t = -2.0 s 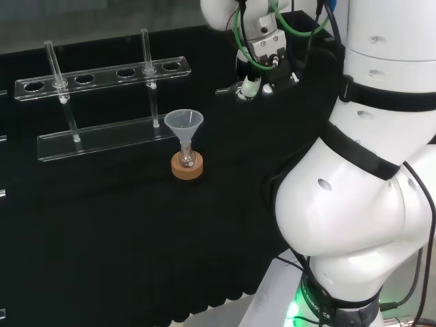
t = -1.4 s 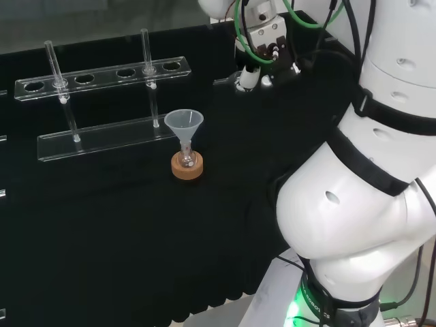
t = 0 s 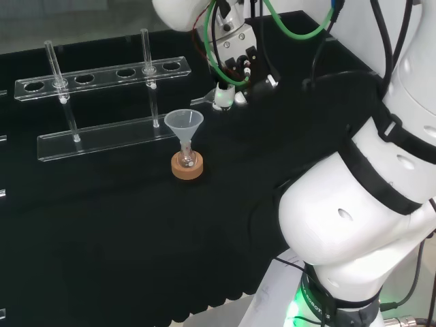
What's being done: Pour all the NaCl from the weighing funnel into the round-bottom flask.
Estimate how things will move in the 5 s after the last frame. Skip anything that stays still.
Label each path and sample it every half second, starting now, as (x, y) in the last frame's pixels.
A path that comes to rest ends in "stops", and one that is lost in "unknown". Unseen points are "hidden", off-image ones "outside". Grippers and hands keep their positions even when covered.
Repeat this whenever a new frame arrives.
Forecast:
clear glass weighing funnel: (211, 97) (208, 103) (208, 103) (209, 103) (209, 103) (207, 102) (205, 100) (213, 97) (202, 97) (200, 96) (200, 93)
robot's hand: (228, 107) (225, 111) (226, 110) (227, 109) (228, 107) (227, 107) (222, 103) (234, 100) (224, 94) (211, 89) (217, 83)

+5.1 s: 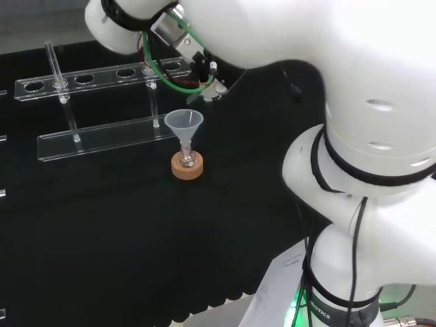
robot's hand: (221, 90) (218, 97) (215, 96) (216, 95) (218, 94) (214, 92) (212, 89) (209, 88) (208, 87) stops

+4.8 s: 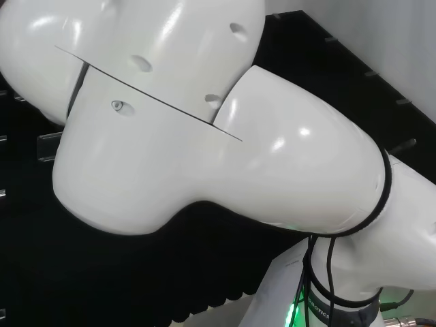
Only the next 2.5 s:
robot's hand: (207, 86) (208, 86) (210, 81) (214, 68) (222, 55) (237, 51)

